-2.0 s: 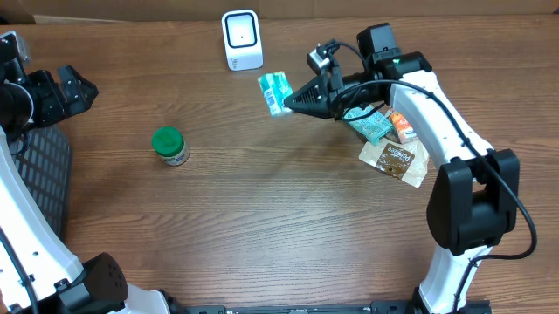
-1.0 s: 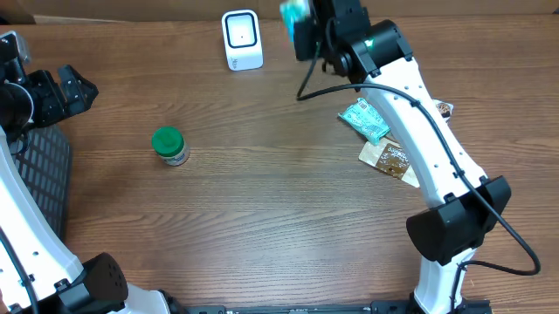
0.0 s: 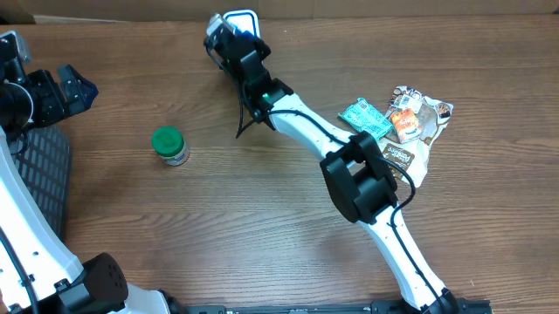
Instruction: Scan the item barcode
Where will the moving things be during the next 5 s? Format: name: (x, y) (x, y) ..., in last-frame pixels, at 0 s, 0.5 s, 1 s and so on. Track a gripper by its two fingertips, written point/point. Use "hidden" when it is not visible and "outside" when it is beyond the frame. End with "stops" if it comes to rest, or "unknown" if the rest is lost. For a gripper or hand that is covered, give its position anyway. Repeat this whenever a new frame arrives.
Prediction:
small teal tissue pack: hidden hidden (246, 13) hidden (336, 87) (392, 121) (395, 128) stops
robot's left gripper: (35, 117)/(87, 94) (35, 117)/(87, 94) (35, 117)/(87, 94) (35, 117)/(87, 94) (35, 117)/(87, 94) (35, 117)/(87, 94) (35, 117)/(87, 94) (35, 117)/(87, 94) (35, 117)/(87, 94) (35, 117)/(87, 94) (88, 108)/(131, 89)
robot's right gripper: (242, 37)/(242, 37) (250, 36)/(250, 36) (257, 36)/(257, 36) (264, 50)/(264, 50) (381, 91)/(381, 91) (396, 135)/(409, 138) (388, 132)/(418, 139) (330, 107)/(363, 113) (264, 119)/(297, 114) (254, 126)/(286, 119) (258, 126)/(293, 119)

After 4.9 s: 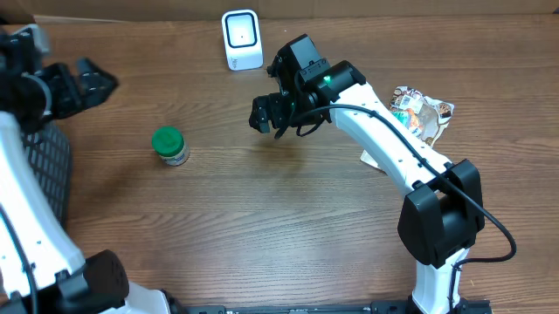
green-lidded jar: (170, 146) (170, 146) (170, 146) (203, 144) (224, 146) (244, 147) stops
robot's left gripper: (63, 107)/(110, 86) (134, 137)/(135, 137) (137, 145)/(138, 145) (179, 139)/(180, 139) (219, 138)/(219, 138) (185, 114)/(189, 113) (117, 94)/(144, 85) (94, 88)/(144, 74) (90, 81)/(140, 68) stops
robot's right gripper: (256, 126)/(291, 118) (261, 126)/(296, 119) (262, 127)/(297, 119) (263, 128)/(299, 121) (272, 132)/(308, 124) (301, 129)/(337, 123) (301, 129)/(339, 122) (298, 130)/(336, 123) (298, 130)/(336, 123) (294, 107)/(334, 97) (263, 101)/(303, 80)

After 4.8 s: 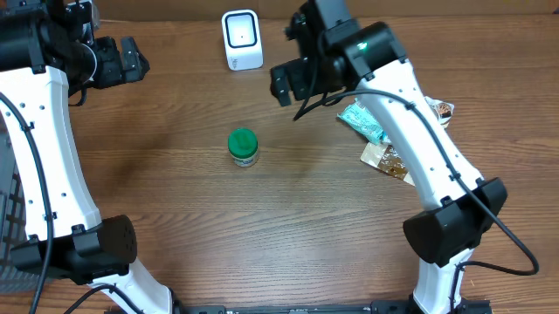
green-lidded jar: (244, 147) (244, 147) (244, 147) (245, 147) (248, 148) (250, 150) (251, 150) (251, 150) (251, 147) (254, 130) (256, 114)
robot's right gripper: (278, 95)/(319, 79) (241, 120)/(277, 96) (226, 138)/(264, 124) (234, 143)/(268, 138) (242, 156)/(268, 142) (247, 167)/(269, 137) (235, 153)/(271, 137) (239, 149)/(265, 138) (238, 151)/(265, 139) (243, 151)/(266, 141) (228, 144)/(247, 129)

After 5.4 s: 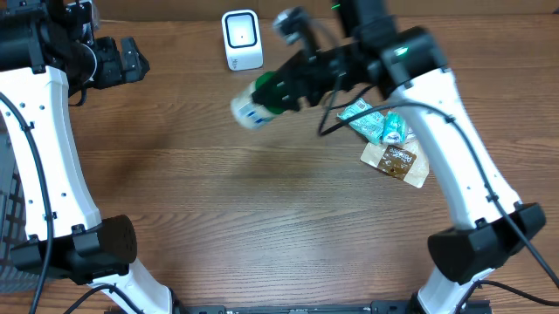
green-lidded jar: (259, 101) (299, 85) (293, 88) (280, 89) (273, 82) hidden (251, 5) (254, 6) (245, 11) hidden (297, 130)
robot's right gripper: (263, 99)/(274, 86) (302, 80)/(309, 73) (300, 81)/(307, 73) (276, 95)/(292, 81) (256, 67)/(275, 45) (240, 18)/outside (246, 24)/(253, 2) (248, 24)/(255, 1) (238, 29)/(243, 7) (229, 48)/(236, 24) (268, 100)/(282, 75)

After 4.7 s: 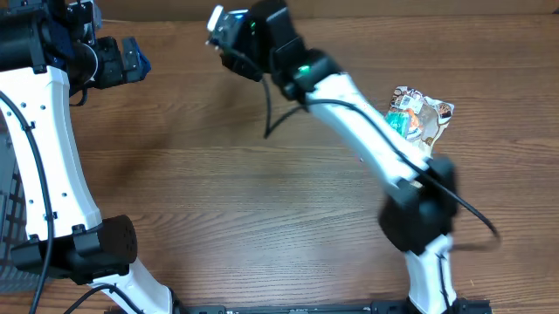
green-lidded jar: hidden (297, 130) (352, 142) stops
robot's right gripper: (229, 56)/(241, 30) (287, 130)/(301, 110) (341, 137)/(361, 126) (342, 138)/(377, 124) (345, 132)/(381, 117) (359, 148)/(401, 124) (359, 157)/(400, 133) (353, 113)/(397, 84) (373, 147)/(423, 120) (371, 188)/(414, 171) (370, 190)/(411, 173)

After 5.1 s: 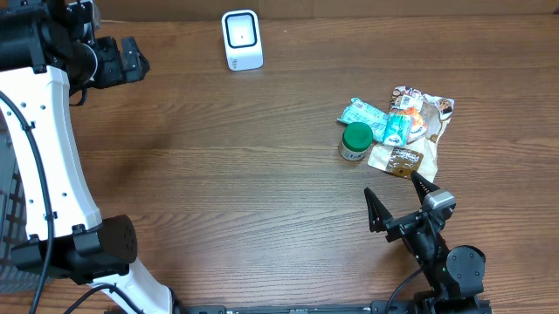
robot's left gripper: (90, 81)/(141, 69) (90, 81)/(141, 69) (84, 122)/(140, 108) (97, 198)/(151, 185) (129, 181)/(178, 180) (137, 183)/(186, 185) (136, 183)/(186, 185) (130, 176)/(182, 178) (138, 182)/(187, 185) stops

